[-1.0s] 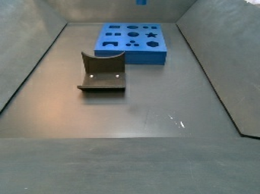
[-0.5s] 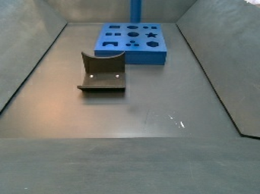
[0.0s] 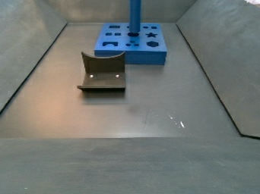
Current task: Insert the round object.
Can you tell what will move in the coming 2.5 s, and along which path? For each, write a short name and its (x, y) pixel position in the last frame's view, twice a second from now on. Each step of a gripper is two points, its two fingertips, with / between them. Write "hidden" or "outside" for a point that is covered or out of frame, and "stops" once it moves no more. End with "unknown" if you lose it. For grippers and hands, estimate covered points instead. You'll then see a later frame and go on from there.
blue round peg: (135, 14) (133, 16) (134, 16) (136, 17) (133, 20) (128, 21)
robot gripper: outside outside outside (130, 3)/(144, 3) (125, 9)/(140, 9) (120, 13)/(135, 13)

